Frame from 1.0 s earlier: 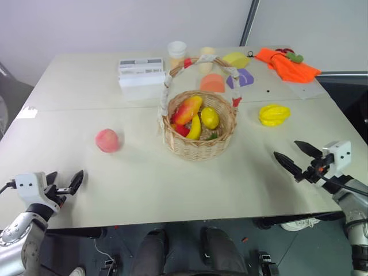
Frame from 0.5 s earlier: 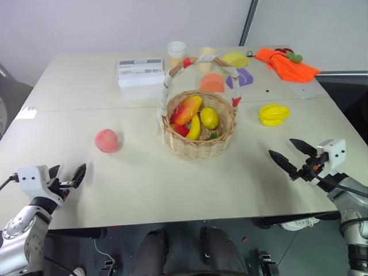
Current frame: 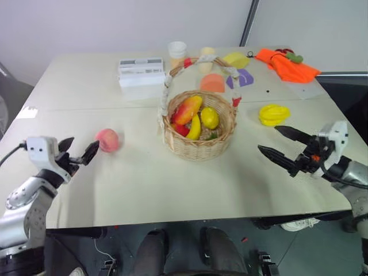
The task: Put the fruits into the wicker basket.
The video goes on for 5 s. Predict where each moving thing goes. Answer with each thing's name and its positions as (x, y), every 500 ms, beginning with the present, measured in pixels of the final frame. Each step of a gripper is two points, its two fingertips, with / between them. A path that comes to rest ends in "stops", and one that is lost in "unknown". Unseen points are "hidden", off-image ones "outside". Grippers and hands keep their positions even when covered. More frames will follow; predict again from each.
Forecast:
pink peach: (107, 140) (107, 140) (109, 137) (204, 111) (208, 137) stops
yellow starfruit: (274, 115) (274, 115) (274, 115) (274, 115) (274, 115) (273, 114) (273, 110) (252, 109) (187, 122) (185, 120) (207, 113)
wicker basket with fruit: (199, 119) (199, 119) (199, 119) (199, 119) (199, 119) (199, 119) (199, 119) (199, 119) (199, 119) (199, 119) (220, 114)
left gripper: (74, 137)/(99, 140) (96, 131)/(118, 137) (100, 131)/(119, 137) (197, 99)/(213, 114) (180, 116)/(195, 139) (179, 123)/(193, 148) (177, 122)/(190, 147) (145, 120)/(160, 139) (149, 116)/(164, 137) (153, 114)/(169, 135) (156, 114)/(171, 135)
right gripper: (258, 145)/(274, 126) (212, 170)/(219, 133) (211, 170)/(219, 135) (225, 139)/(238, 109) (259, 120)/(280, 113) (269, 119)/(286, 104) (274, 117)/(277, 113) (260, 116)/(264, 112) (201, 125)/(206, 105) (218, 106)/(231, 93) (246, 97)/(259, 89)

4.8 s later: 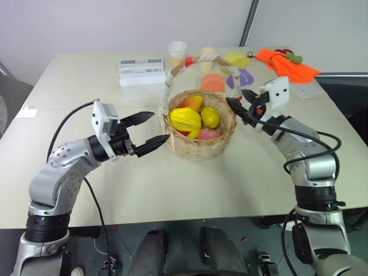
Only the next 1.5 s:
yellow starfruit: (185, 120) (241, 103) (286, 92) (283, 93)
wicker basket with fruit: (199, 119) (253, 107) (296, 99) (293, 98)
left gripper: (155, 113)/(170, 135) (158, 114)/(173, 135) (156, 115)/(173, 135) (105, 136)/(126, 145)
right gripper: (226, 97)/(241, 90) (277, 96)/(286, 88) (317, 97)/(322, 89) (290, 136)/(313, 126)

